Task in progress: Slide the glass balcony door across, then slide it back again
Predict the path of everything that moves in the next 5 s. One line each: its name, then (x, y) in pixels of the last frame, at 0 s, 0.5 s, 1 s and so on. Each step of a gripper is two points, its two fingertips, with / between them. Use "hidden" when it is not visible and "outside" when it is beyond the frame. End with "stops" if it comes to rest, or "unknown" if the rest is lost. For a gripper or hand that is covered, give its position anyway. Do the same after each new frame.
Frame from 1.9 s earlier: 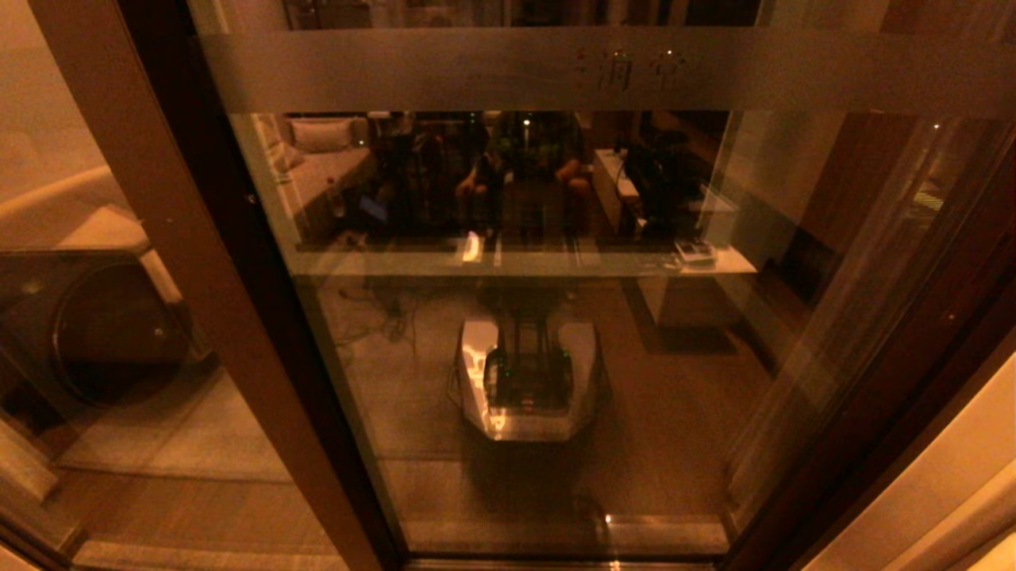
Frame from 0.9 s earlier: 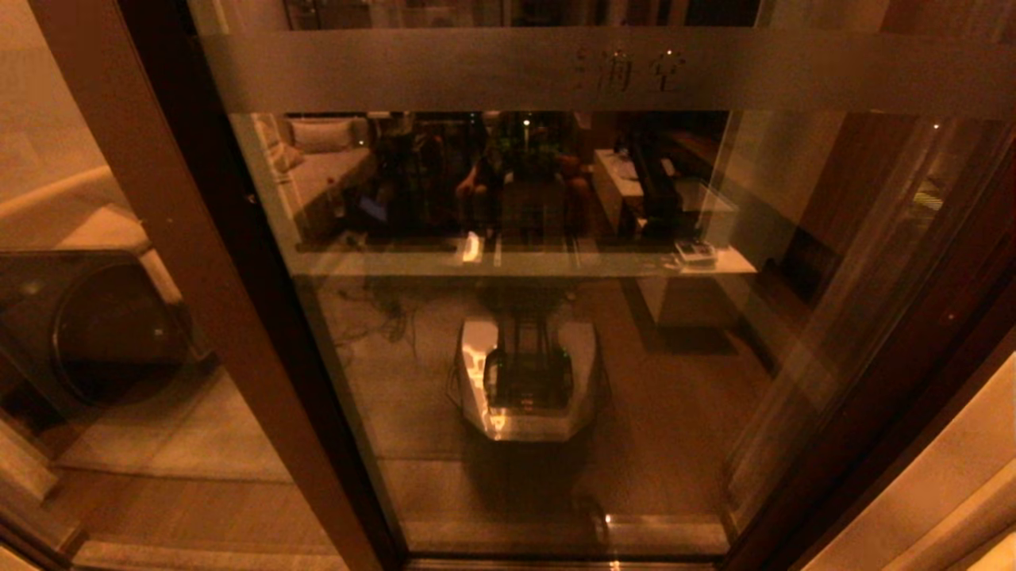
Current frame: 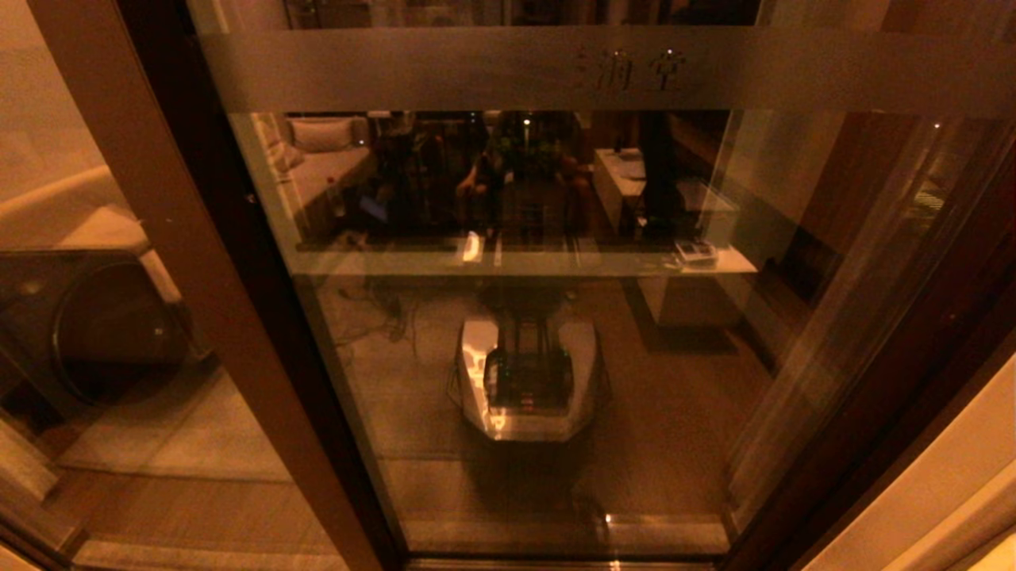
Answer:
robot's right gripper: outside outside outside outside outside outside (993, 262)/(995, 263) (979, 255)/(982, 255) (975, 255)/(977, 256) (965, 257)/(967, 258) (946, 255)/(948, 256)

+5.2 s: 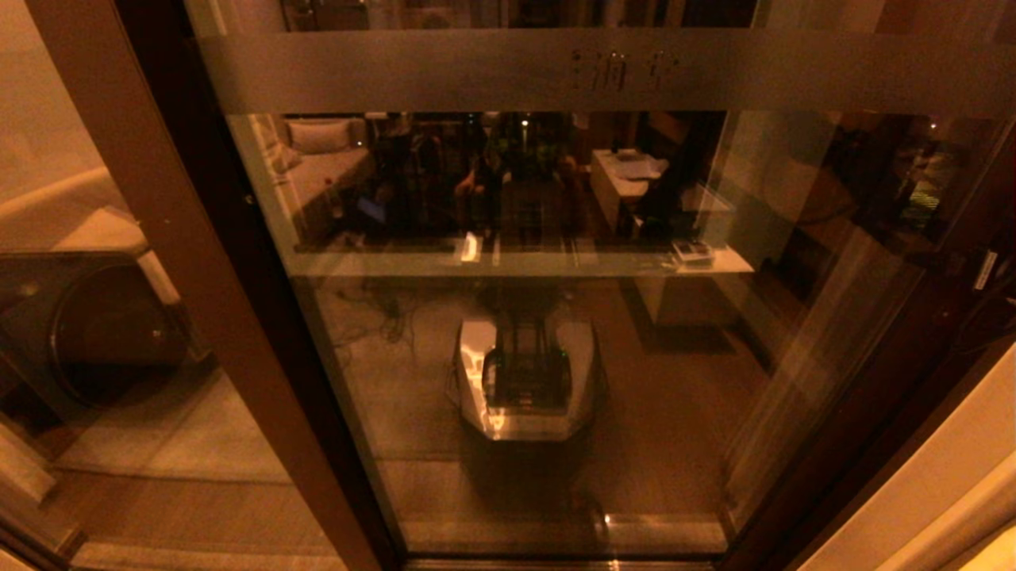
brown-framed sliding glass door: (600, 270) (600, 270) (589, 270) (576, 270) (562, 270) (547, 270) (519, 270) stops
robot's right gripper: (939, 255)/(941, 255) (933, 255)/(936, 256) (929, 256)/(932, 256) (930, 258)/(932, 258) (910, 258)/(912, 258) (894, 260)/(896, 261) (880, 267)/(883, 267) (950, 260)/(953, 260) outside outside outside

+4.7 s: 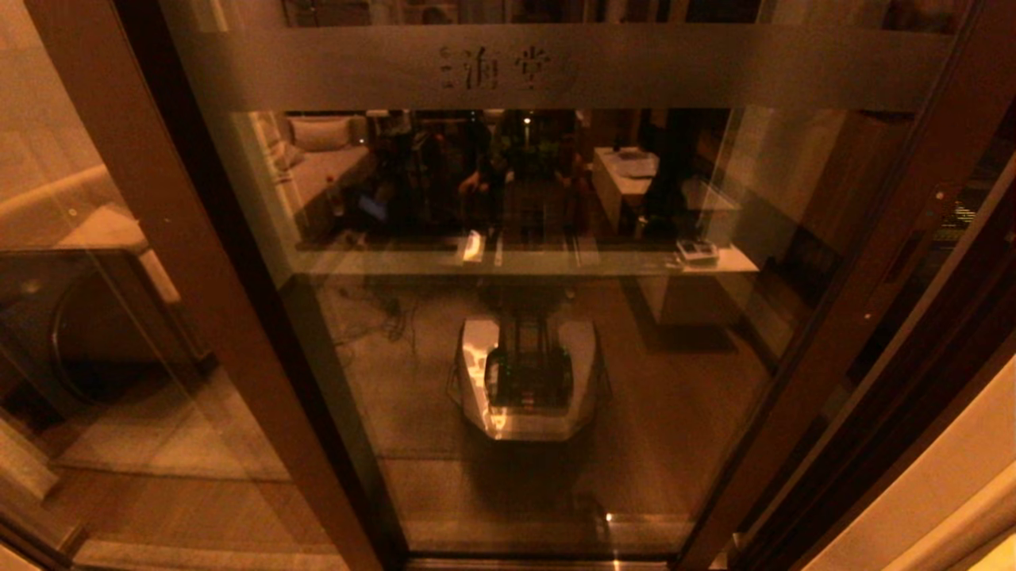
brown-framed sliding glass door: (511, 270) (511, 270) (511, 270) (505, 270) (489, 270) (456, 270) (429, 270) (418, 270) (410, 270) (391, 270) (368, 270)
robot's right gripper: outside outside (953, 172)/(956, 173) (931, 181)/(934, 181) (905, 185)/(907, 185) (879, 186)/(882, 186) (854, 191)/(856, 191) (833, 190)/(835, 190) (815, 190)/(817, 190) (791, 194)/(793, 194) (770, 198)/(773, 198)

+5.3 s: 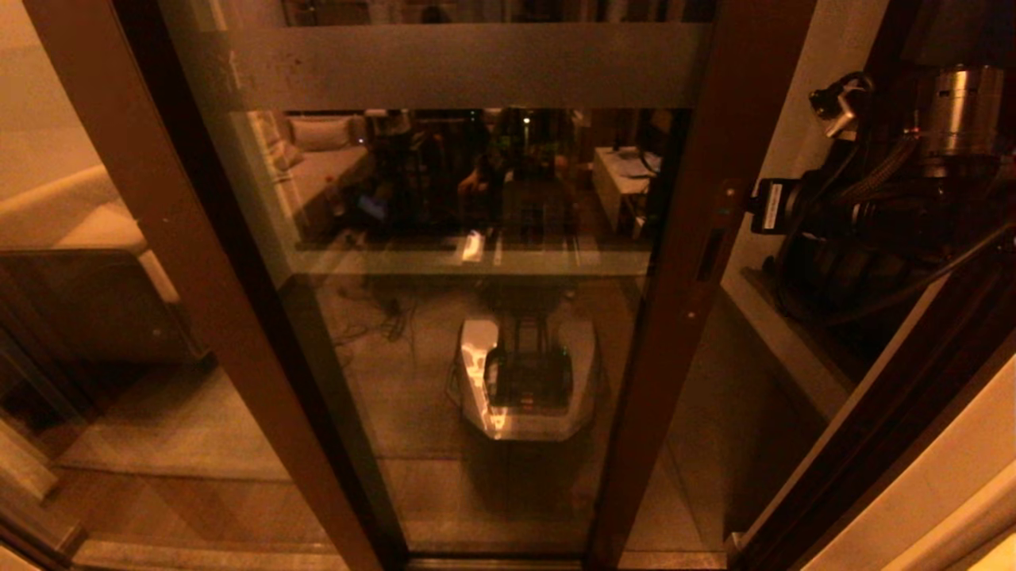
brown-framed sliding glass door: (356, 270) (347, 270) (338, 270) (328, 270) (324, 270) (321, 270) (307, 270) (289, 270) (283, 270) (275, 270) (259, 270)
robot's right gripper: (755, 196)/(758, 196) (735, 201)/(737, 201) (723, 206)/(725, 206) (707, 214)/(710, 214) (695, 215)/(698, 215) (684, 220)/(687, 220) (674, 221)/(676, 221) (660, 226)/(662, 226) (633, 233)/(636, 233) (617, 237)/(620, 237) (606, 240)/(608, 240)

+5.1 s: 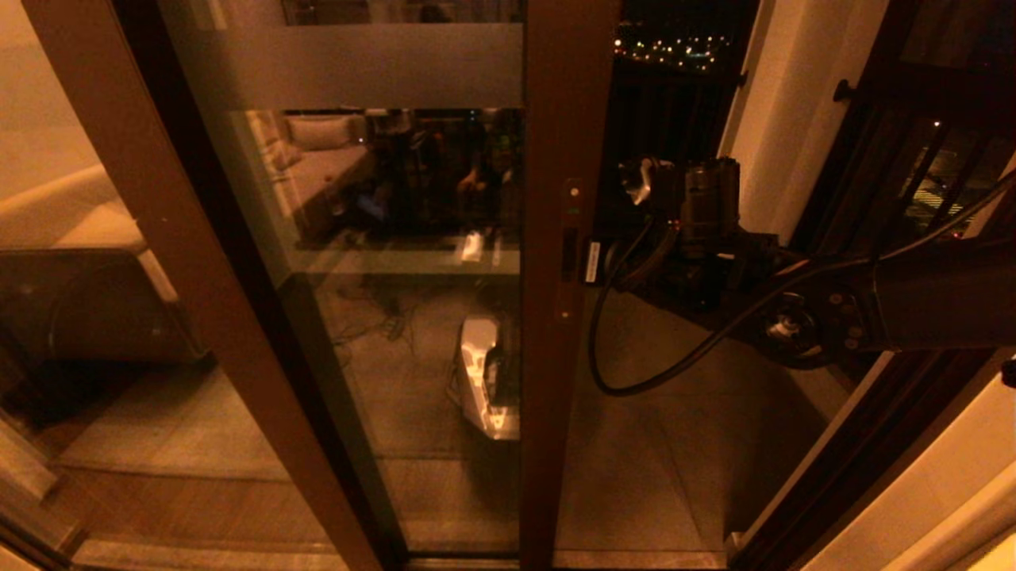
robot's right gripper: (603, 240)/(606, 241) (589, 239)/(591, 239) (605, 237)/(608, 238) (691, 220)/(694, 220) (907, 254)/(911, 254) outside outside outside outside outside outside

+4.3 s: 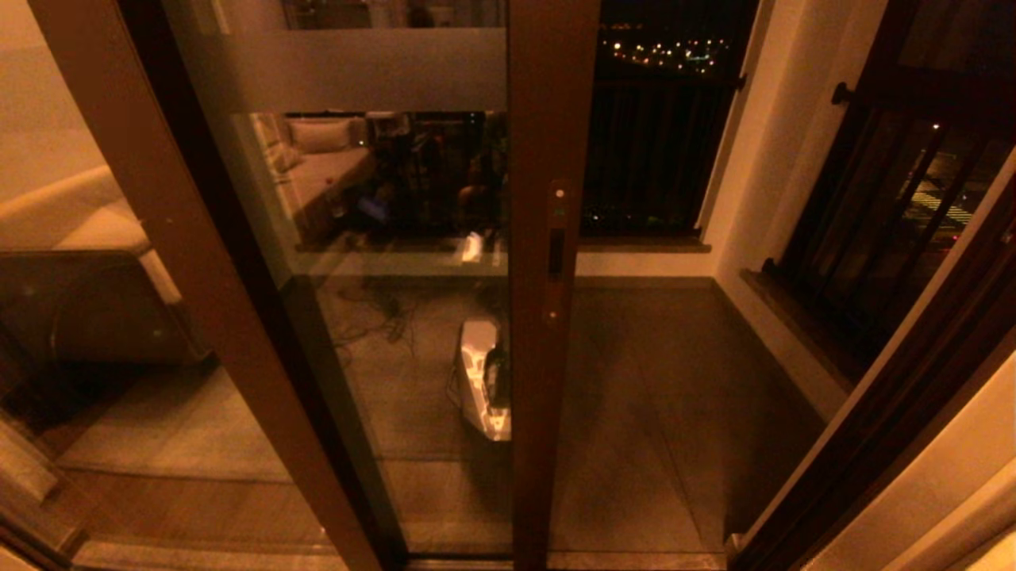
robot's left gripper: outside outside outside (225, 135)/(227, 134) (384, 222)/(388, 222) (522, 191)/(526, 191) (597, 196)/(602, 196) (562, 262)/(566, 263) (564, 236)/(568, 236) (570, 250)/(573, 251) (624, 247)/(627, 247)

